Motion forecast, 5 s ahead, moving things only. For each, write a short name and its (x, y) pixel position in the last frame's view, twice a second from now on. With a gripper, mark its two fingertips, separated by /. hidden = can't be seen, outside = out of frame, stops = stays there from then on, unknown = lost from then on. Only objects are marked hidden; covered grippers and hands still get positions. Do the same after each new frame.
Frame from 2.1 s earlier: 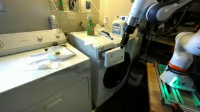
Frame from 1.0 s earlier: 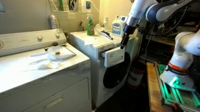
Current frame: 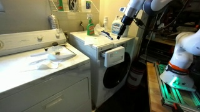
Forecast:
gripper: (119, 36)/(118, 39) (116, 23)/(114, 25) (112, 22)/(108, 22) (104, 26)/(100, 27) (99, 29)/(95, 30) (98, 31)/(94, 32) (99, 32)/(94, 33) (98, 35)/(94, 36) (97, 36)/(93, 37) (97, 37)/(93, 38) (96, 37)/(93, 38)

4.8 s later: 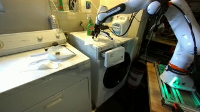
small clear plastic cap: (96, 39) (95, 39) (95, 39) (94, 33) (97, 26) (108, 22) (118, 16) (119, 16) (127, 14) (132, 13) (135, 13)
gripper: (96, 37)/(93, 38) (95, 38)/(93, 39) (95, 38)/(93, 38) (94, 32)/(92, 33) (98, 26)/(96, 26) (109, 22)/(107, 21) (119, 16)/(116, 15) (119, 16)/(117, 15) (129, 13)/(126, 13) (136, 11)/(132, 11) (137, 13)/(134, 12)

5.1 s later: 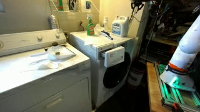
small clear plastic cap: (135, 13) (131, 15) (128, 16) stops
gripper: (136, 13)/(133, 13) (133, 15)/(130, 14) (129, 16)/(127, 15) stops

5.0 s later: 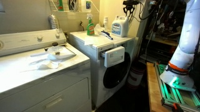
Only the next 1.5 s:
gripper: (130, 16)/(127, 16) (130, 18)/(125, 18) (129, 17)/(122, 17) (126, 14)/(119, 14)

